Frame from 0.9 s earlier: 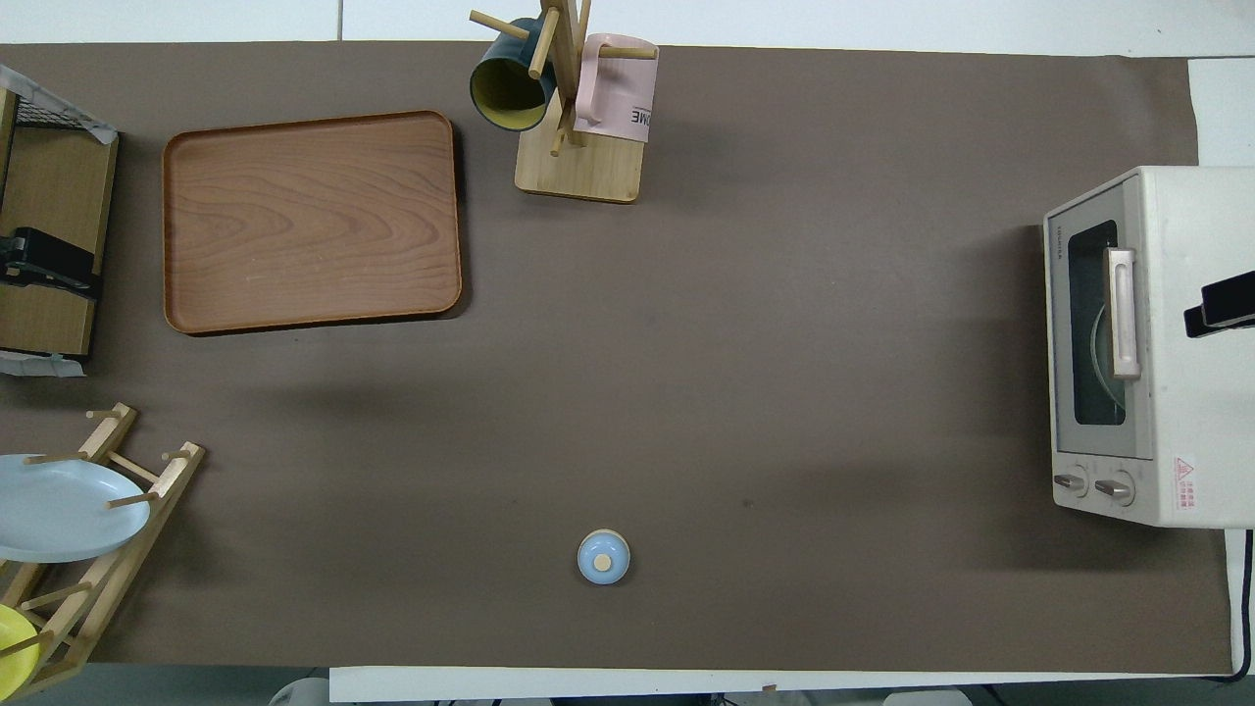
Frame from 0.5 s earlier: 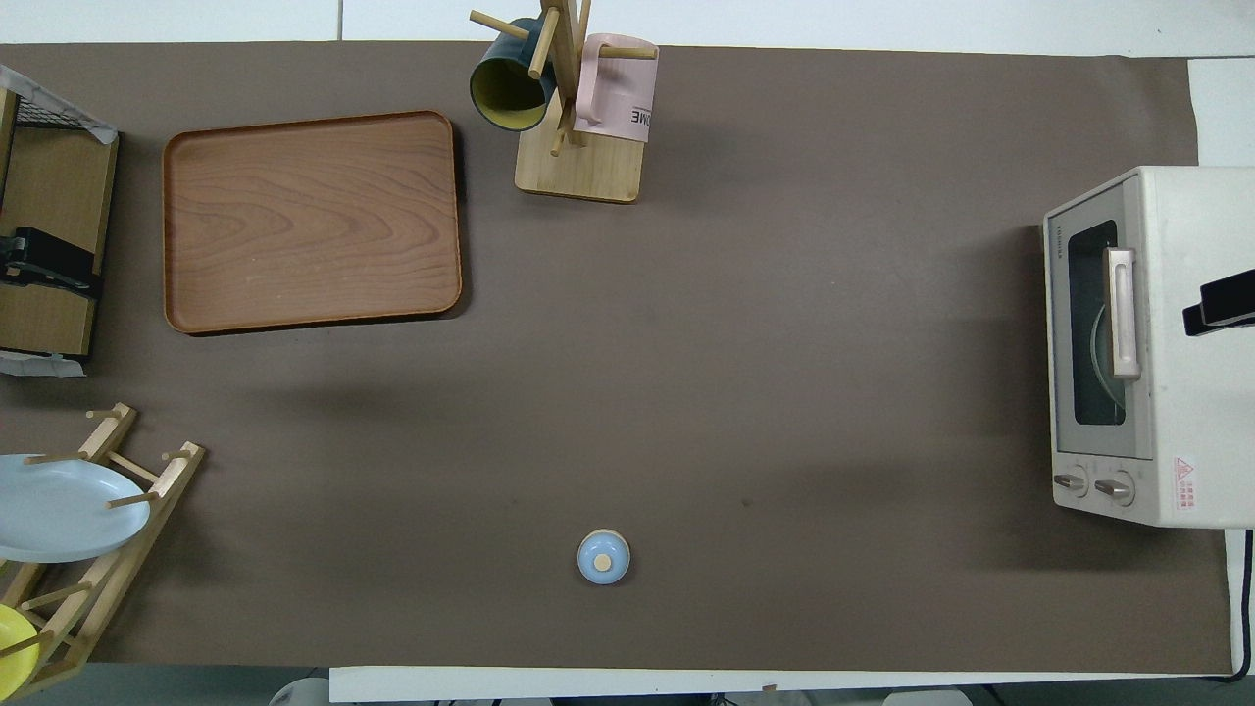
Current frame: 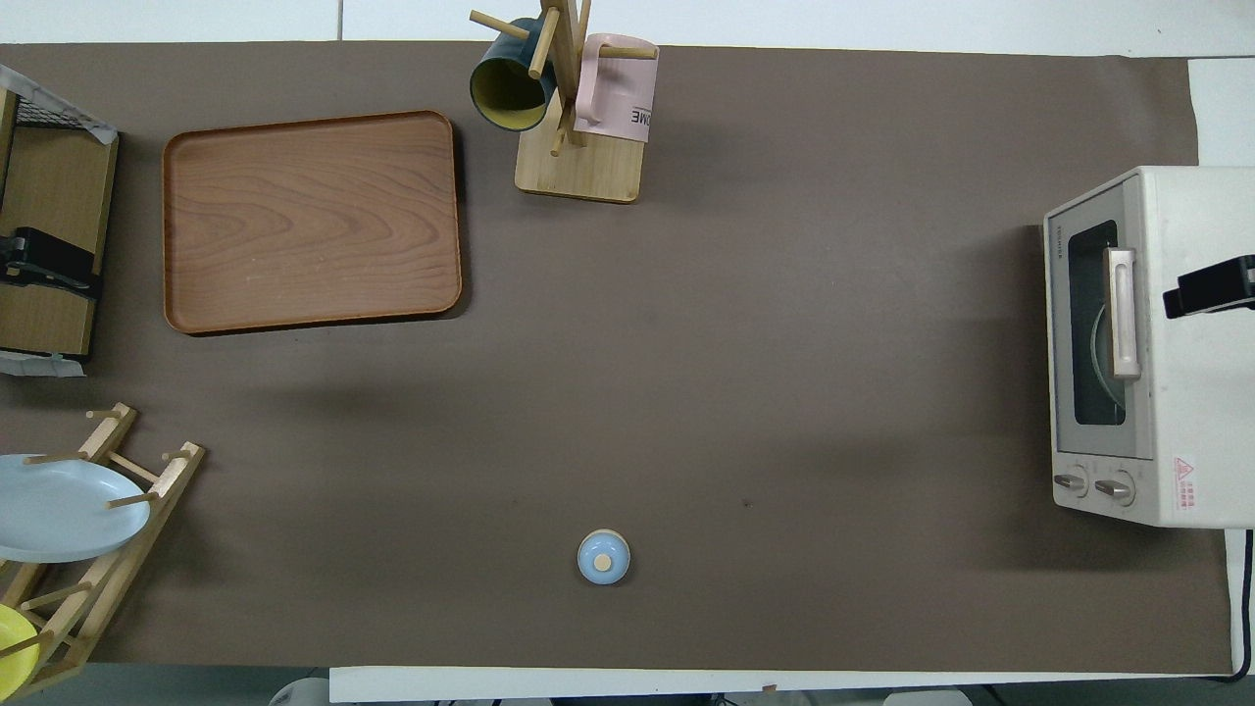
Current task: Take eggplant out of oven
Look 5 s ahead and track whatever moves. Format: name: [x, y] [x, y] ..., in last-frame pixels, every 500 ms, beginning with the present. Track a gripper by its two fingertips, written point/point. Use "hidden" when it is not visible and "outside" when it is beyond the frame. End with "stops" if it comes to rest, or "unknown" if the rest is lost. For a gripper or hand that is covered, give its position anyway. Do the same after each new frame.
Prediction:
toaster oven door: [1096, 324] [1096, 324] [1096, 324] [1060, 322] [993, 331] stops
pale green plate: [1102, 357] [1102, 357] [1102, 357] hidden [1102, 357] [1102, 357] [1086, 355] hidden hidden hidden [625, 347]
robot's right gripper: [1250, 295]/[1165, 302] [1131, 304]/[1129, 305] [1129, 310]/[1128, 311] [1028, 299]/[1028, 299] [919, 292]/[918, 292] [902, 269]/[868, 270] [1046, 319]/[997, 315] [1029, 338]/[988, 337] [1027, 347]/[1005, 350] [905, 308]/[903, 309] [618, 332]/[616, 332]

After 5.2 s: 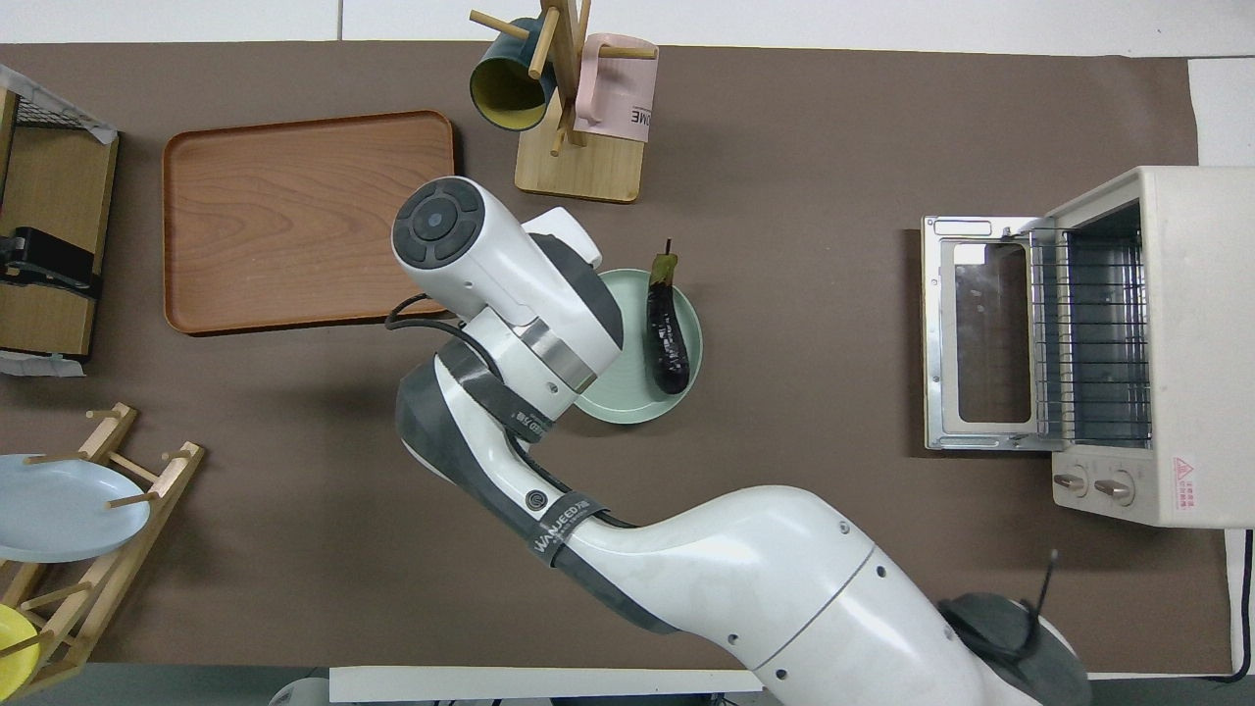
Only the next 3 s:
toaster oven door: [986, 333] [986, 333] [986, 333] [986, 333] [986, 333] [1004, 331] [1048, 324]
pale green plate: [625, 347] [585, 355] stops
dark purple eggplant: [667, 326] [616, 335] [616, 335] [616, 335] [616, 335] [545, 312] [370, 239]
robot's left gripper: [87, 287]/outside [87, 287]/outside [247, 244]/[160, 264] [526, 252]/[459, 277] [619, 305]/[560, 325] [605, 337]/[578, 347] [365, 224]/[336, 231]
robot's right gripper: [558, 339]/[556, 339] [551, 314]/[518, 308] [801, 272]/[751, 270] [866, 337]/[865, 337] [897, 341]/[896, 341] [917, 339]/[916, 339] [1021, 326]/[1016, 327]

